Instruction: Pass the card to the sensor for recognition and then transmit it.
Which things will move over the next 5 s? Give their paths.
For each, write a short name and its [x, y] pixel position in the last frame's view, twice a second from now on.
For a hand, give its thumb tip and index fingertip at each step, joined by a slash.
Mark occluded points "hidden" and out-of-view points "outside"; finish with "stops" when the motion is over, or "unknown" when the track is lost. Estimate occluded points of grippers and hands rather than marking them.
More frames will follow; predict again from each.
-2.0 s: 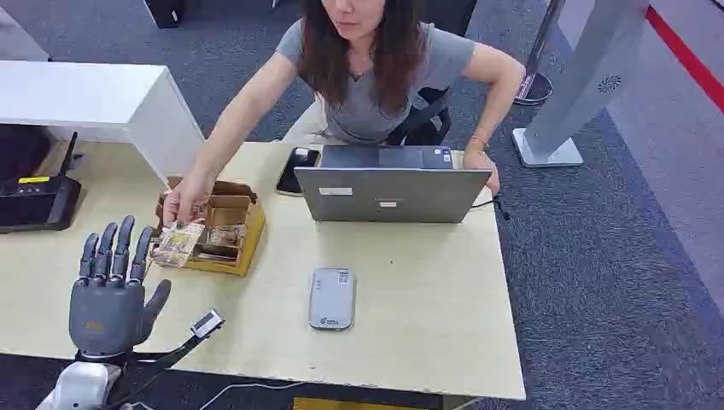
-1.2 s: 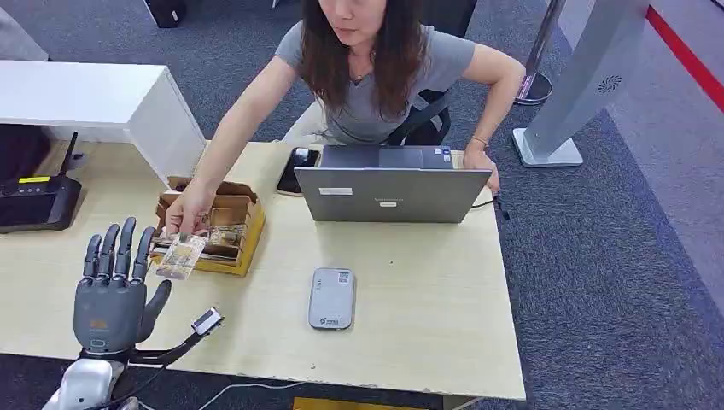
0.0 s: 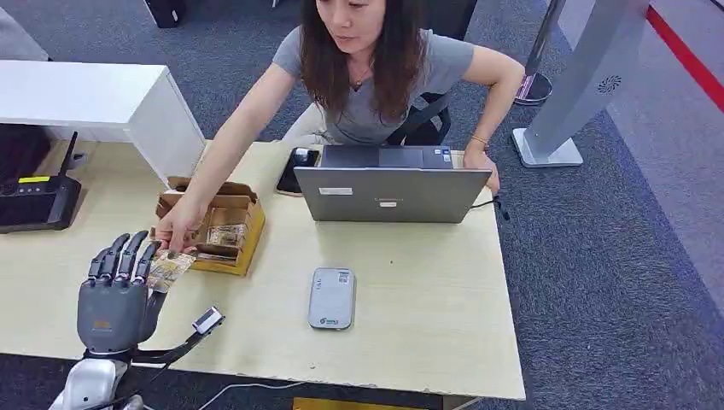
yellow printed card: [167, 271] [166, 261] [166, 259] [173, 242] [200, 231] [228, 237] [253, 239] [282, 249] [304, 261] [312, 270] [314, 278]
robot hand: [162, 284]/[156, 243] [159, 273]/[155, 264] [161, 270]/[158, 260] [169, 253]/[165, 242] [192, 241]/[190, 229] [218, 247]/[217, 235] [245, 250]/[247, 238] [274, 260]/[278, 248] [296, 270]/[301, 260] [304, 277]/[310, 267] [307, 283]/[315, 274]
human hand on the left: [174, 253]/[161, 249] [173, 239]/[159, 239] [210, 183]/[192, 183] [261, 162]/[252, 166] stops

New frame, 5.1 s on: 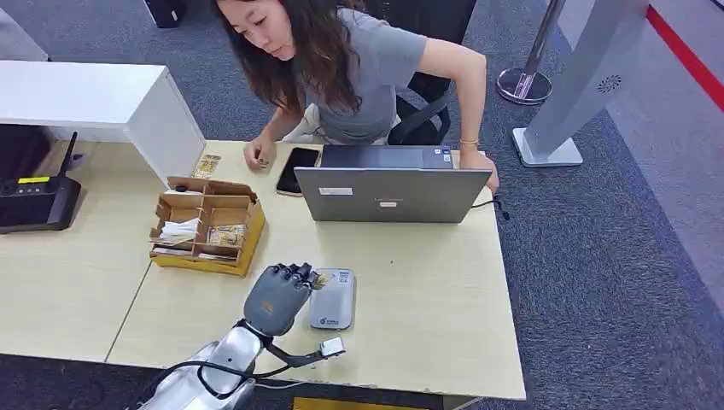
yellow printed card: [315, 280] [317, 285] [326, 292] [330, 297] [331, 298] [331, 297] [331, 296] [311, 270] [286, 243] [267, 225] [239, 211]
robot hand: [308, 284]/[316, 275] [311, 289]/[318, 280] [319, 296]/[328, 287] [324, 300]/[333, 291] [325, 301]/[334, 292] [326, 300]/[335, 291] [326, 299]/[335, 290] [305, 278]/[311, 267] [278, 254]/[283, 242] [258, 239]/[262, 227] [229, 227]/[228, 213]
human hand on the left: [261, 163]/[253, 168] [261, 163]/[253, 168] [261, 163]/[253, 168] [261, 163]/[253, 168] [261, 164]/[253, 169] [261, 162]/[253, 167] [263, 149]/[263, 155] [254, 151]/[255, 159] [246, 170]/[242, 180] [248, 196]/[235, 208] [231, 197]/[218, 203]

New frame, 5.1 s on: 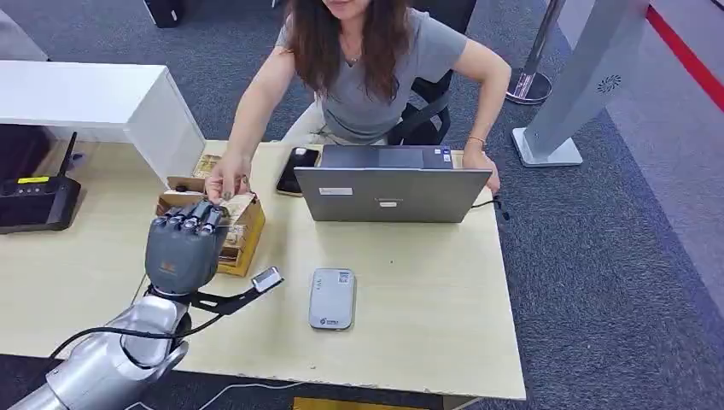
yellow printed card: [233, 208] [190, 198] [207, 186] [225, 174] [235, 169] stops
robot hand: [223, 224]/[221, 211] [185, 219]/[174, 186] [198, 236]/[181, 192] [210, 253]/[188, 198] [209, 269]/[200, 211] [203, 283]/[207, 224] [198, 289]/[200, 230] [189, 290]/[187, 230] [189, 291]/[183, 230] [196, 292]/[187, 231] [195, 291]/[186, 229]
human hand on the left: [227, 196]/[214, 200] [187, 179]/[173, 181] [208, 170]/[195, 169] [230, 162]/[216, 158] [242, 165]/[230, 164] [248, 162]/[239, 163] [253, 153]/[246, 157] stops

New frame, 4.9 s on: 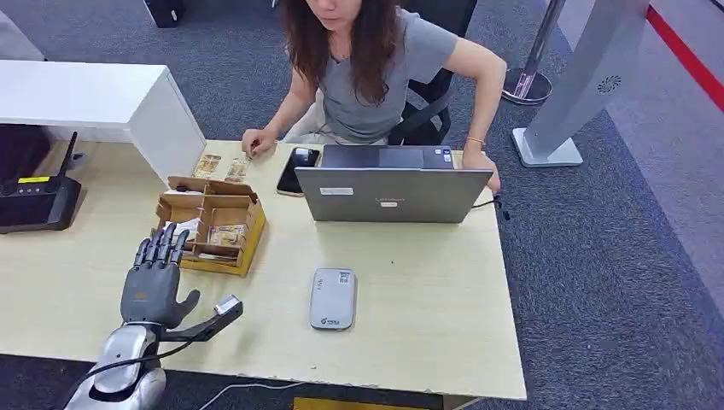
yellow printed card: [215, 256] [215, 256] [215, 256] [215, 256] [215, 256] [215, 256] [215, 256] [217, 254] [219, 253] [221, 249] [219, 226]
robot hand: [196, 292]/[187, 231] [192, 284]/[185, 223] [188, 281]/[187, 222] [191, 279]/[189, 220] [193, 276]/[191, 217] [209, 270]/[205, 210] [221, 270]/[215, 210] [220, 264]/[215, 221] [219, 258]/[216, 232] [217, 251]/[215, 239] [210, 230]/[209, 219]
human hand on the left: [256, 151]/[249, 156] [256, 151]/[249, 156] [256, 151]/[249, 157] [256, 151]/[249, 157] [256, 151]/[249, 157] [256, 151]/[249, 157] [256, 152]/[249, 157] [257, 153]/[249, 159] [258, 155]/[250, 161] [259, 161]/[248, 166] [260, 182]/[242, 179]

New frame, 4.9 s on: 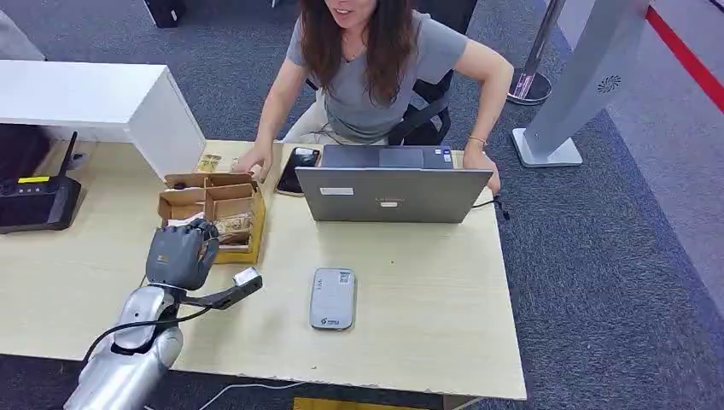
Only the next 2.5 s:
yellow printed card: [224, 237] [200, 181] [179, 167] [171, 155] [182, 141] [227, 118]
robot hand: [214, 241]/[213, 230] [196, 187]/[193, 177] [170, 170]/[166, 160] [161, 169]/[155, 150] [177, 181]/[150, 125] [191, 187]/[148, 119]
human hand on the left: [260, 179]/[241, 177] [258, 196]/[247, 187] [205, 170]/[170, 146] [173, 152]/[173, 160] [186, 137]/[188, 143] [230, 117]/[215, 122]

